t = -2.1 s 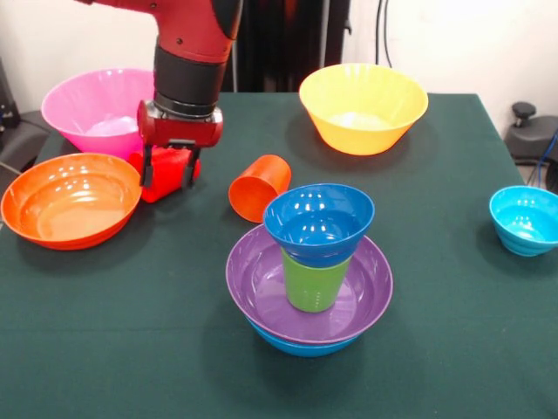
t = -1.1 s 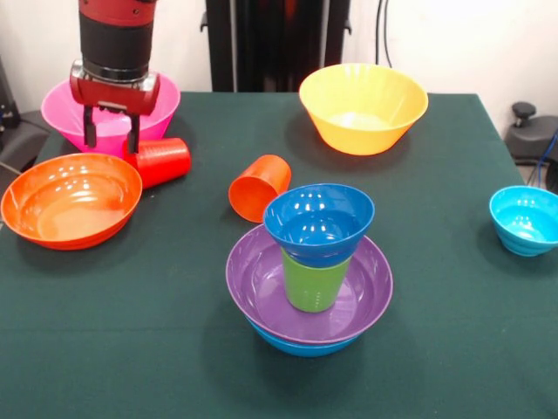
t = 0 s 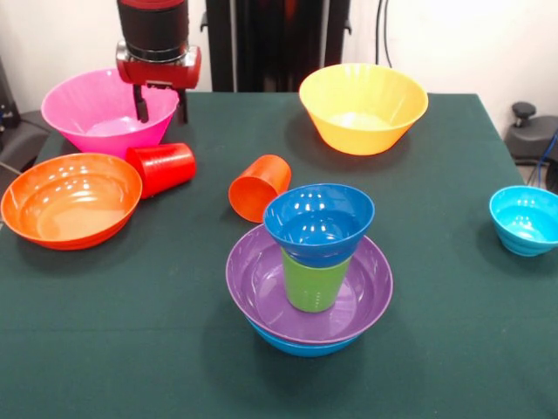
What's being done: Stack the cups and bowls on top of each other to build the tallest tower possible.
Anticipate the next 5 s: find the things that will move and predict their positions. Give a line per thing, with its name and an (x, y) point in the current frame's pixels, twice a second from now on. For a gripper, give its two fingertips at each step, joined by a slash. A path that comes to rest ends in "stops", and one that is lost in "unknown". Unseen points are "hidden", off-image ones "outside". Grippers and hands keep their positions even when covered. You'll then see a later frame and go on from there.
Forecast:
large pink bowl: (111, 114) (111, 114) (111, 114) (111, 114) (118, 116) (120, 112) (116, 97) (122, 78) (158, 122) (194, 160) (209, 171)
red cup: (161, 170) (162, 171) (162, 171) (162, 171) (163, 172) (173, 181) (190, 192) (195, 196) (191, 194) hidden (160, 172)
shallow orange bowl: (71, 201) (71, 201) (71, 201) (71, 201) (70, 204) (68, 208) (65, 213) stops
small dark blue bowl: (319, 224) (319, 224) (319, 224) (319, 224) (319, 224) (319, 224) (319, 224) (319, 224) (319, 224) (328, 226) (335, 227)
gripper: (181, 124)/(153, 122) (181, 112)/(153, 111) (182, 111)/(155, 111) (192, 122)/(166, 122) (185, 111)/(182, 111) (192, 104)/(192, 104) (182, 71)/(182, 71) (198, 57)/(198, 57) (237, 89)/(237, 89) (279, 133)/(279, 133) (311, 152)/(311, 152)

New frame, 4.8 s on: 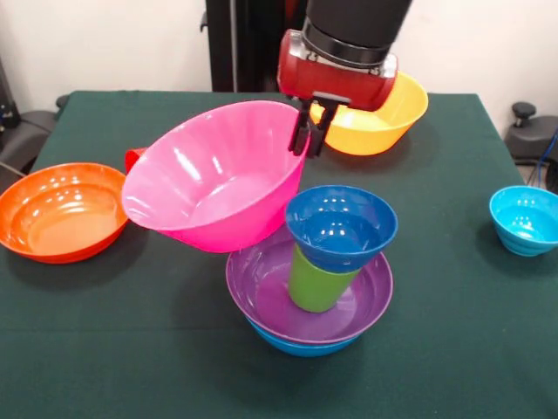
large pink bowl: (218, 176) (197, 163) (168, 153) (160, 147) (169, 142) (171, 126) (196, 125) (238, 144) (251, 155) (251, 159) (248, 162)
small dark blue bowl: (341, 228) (327, 226) (320, 225) stops
gripper: (308, 154)/(308, 154) (302, 143)/(302, 143) (265, 135)/(265, 135) (259, 132)/(259, 132) (270, 122)/(270, 122) (274, 104)/(274, 104) (303, 101)/(303, 101) (347, 122)/(347, 122) (351, 140)/(351, 140) stops

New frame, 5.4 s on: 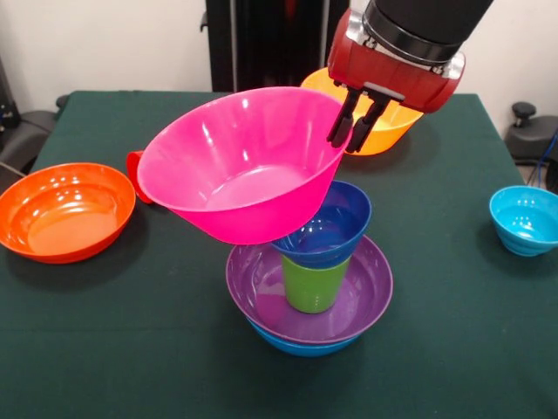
large pink bowl: (245, 164) (246, 169) (263, 162) (273, 156) (272, 154) (281, 154) (304, 154) (315, 150) (312, 152) (308, 155) (308, 155)
gripper: (348, 148)/(348, 148) (349, 148)/(349, 148) (366, 144)/(366, 144) (381, 137)/(381, 137) (374, 134)/(374, 134) (385, 135)/(385, 135) (408, 142)/(408, 142) (418, 137)/(418, 137) (415, 138)/(415, 138) (409, 142)/(409, 142) (409, 143)/(409, 143)

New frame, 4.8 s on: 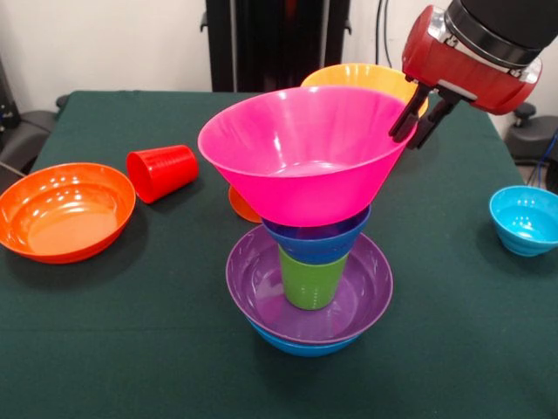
large pink bowl: (308, 155) (310, 155) (310, 156) (309, 156) (299, 151) (287, 139) (290, 136) (299, 138) (303, 139) (301, 141) (296, 122)
gripper: (409, 143)/(409, 143) (411, 145)/(411, 145) (411, 146)/(411, 146) (411, 148)/(411, 148) (400, 134)/(400, 134) (382, 113)/(382, 113) (387, 115)/(387, 115) (399, 118)/(399, 118) (402, 116)/(402, 116) (402, 118)/(402, 118) (395, 107)/(395, 107)

